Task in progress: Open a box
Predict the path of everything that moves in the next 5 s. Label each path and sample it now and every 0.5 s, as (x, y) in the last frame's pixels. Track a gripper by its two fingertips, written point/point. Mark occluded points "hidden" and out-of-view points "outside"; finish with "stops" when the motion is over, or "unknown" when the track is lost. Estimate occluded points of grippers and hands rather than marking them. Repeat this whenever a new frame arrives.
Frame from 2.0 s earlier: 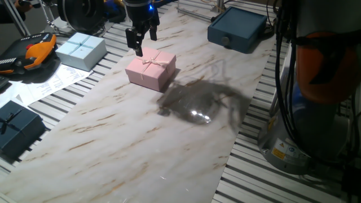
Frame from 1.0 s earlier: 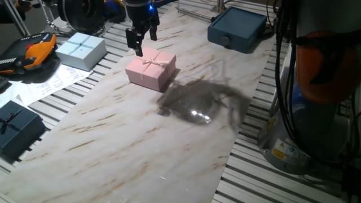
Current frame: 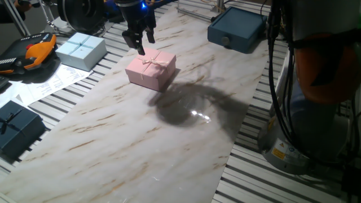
gripper: (143, 51)/(149, 45) (148, 51)/(148, 51) (149, 54)/(149, 54) (150, 54)/(150, 54) (149, 57)/(149, 57) (147, 54)/(147, 54) (147, 54)/(147, 54) (147, 54)/(147, 54) (148, 54)/(148, 54) (149, 56)/(149, 56) (149, 59)/(150, 57)

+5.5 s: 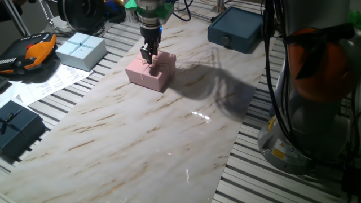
pink box lid with ribbon: (151, 64) (151, 64) (151, 64) (151, 64) (151, 64) (151, 64) (150, 64) (150, 62) (149, 61) (147, 58) (143, 59)
gripper: (149, 62)/(153, 55) (150, 62)/(153, 58) (150, 62)/(153, 58) (150, 62)/(153, 58) (150, 63)/(153, 58) (151, 61)/(151, 60) (150, 60)/(151, 59) (149, 57)/(149, 56) (148, 54)/(148, 53) (145, 52)/(146, 51) (141, 52)/(142, 52)

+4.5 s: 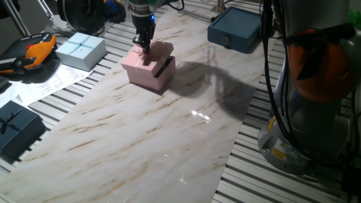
pink box lid with ribbon: (147, 58) (143, 59) (140, 63) (139, 68) (138, 69) (139, 69) (138, 70) (132, 72) (125, 78) (123, 84) (123, 92)
gripper: (145, 52)/(145, 51) (141, 53)/(141, 52) (138, 57)/(138, 56) (136, 62)/(137, 61) (136, 62)/(137, 61) (136, 62)/(137, 61) (136, 62)/(137, 61) (128, 64)/(128, 64) (119, 74)/(120, 73) (118, 84)/(119, 83) (118, 90)/(119, 89)

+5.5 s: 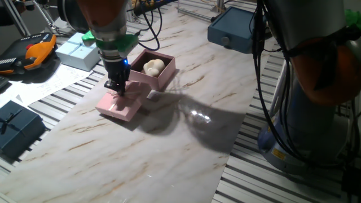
pink box lid with ribbon: (124, 100) (126, 104) (128, 105) stops
gripper: (120, 93)/(121, 92) (124, 97)/(124, 96) (126, 98)/(127, 97) (126, 100)/(127, 98) (123, 97)/(127, 92) (122, 85)/(123, 84) (124, 74)/(124, 74) (125, 66)/(125, 66) (127, 61)/(127, 61) (127, 58)/(127, 58) (127, 58)/(127, 58)

